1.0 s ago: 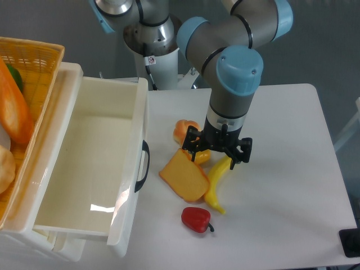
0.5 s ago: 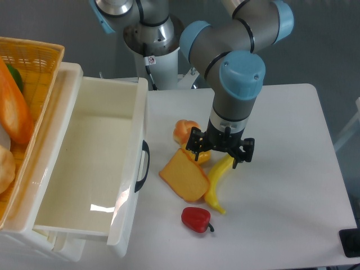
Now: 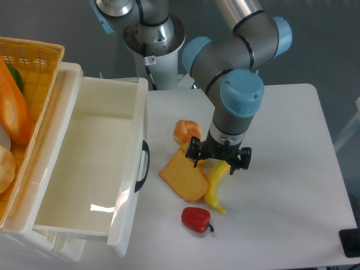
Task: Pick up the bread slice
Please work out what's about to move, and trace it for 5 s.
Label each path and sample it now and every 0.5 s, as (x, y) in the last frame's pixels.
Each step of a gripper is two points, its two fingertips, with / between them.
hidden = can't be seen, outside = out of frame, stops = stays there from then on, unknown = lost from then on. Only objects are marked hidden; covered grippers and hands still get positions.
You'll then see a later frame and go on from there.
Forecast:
bread slice: (184, 176) (184, 176) (184, 176) (184, 176) (184, 176) (184, 176) (183, 179) (181, 183) (179, 187) (179, 191) (188, 190)
gripper: (232, 171)/(200, 164) (228, 174)/(197, 170) (227, 174)/(196, 172) (215, 172)/(186, 172) (215, 169)/(186, 170) (214, 169)/(186, 169) (211, 170)/(186, 170) (202, 173)/(186, 173) (191, 178)/(186, 177) (184, 179)/(184, 179) (196, 177)/(195, 177)

